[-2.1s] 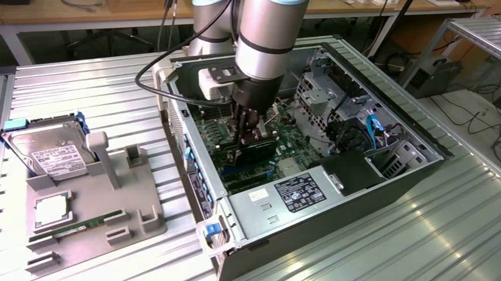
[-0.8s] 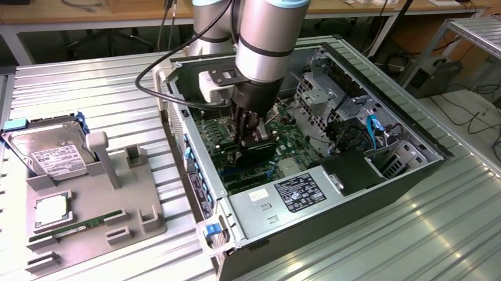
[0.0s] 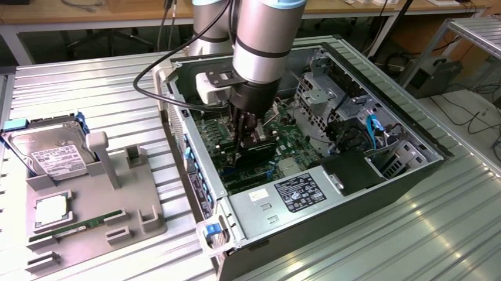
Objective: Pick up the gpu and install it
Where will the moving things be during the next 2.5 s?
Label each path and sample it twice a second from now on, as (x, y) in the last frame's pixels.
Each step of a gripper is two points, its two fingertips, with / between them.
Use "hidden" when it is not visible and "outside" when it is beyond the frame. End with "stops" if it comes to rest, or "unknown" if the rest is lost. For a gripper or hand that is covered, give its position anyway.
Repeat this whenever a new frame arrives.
gripper: (238, 147)/(241, 153) (238, 149)/(240, 154) (238, 147)/(241, 152) (239, 142)/(242, 148) (240, 139)/(243, 144) (241, 134)/(244, 140)

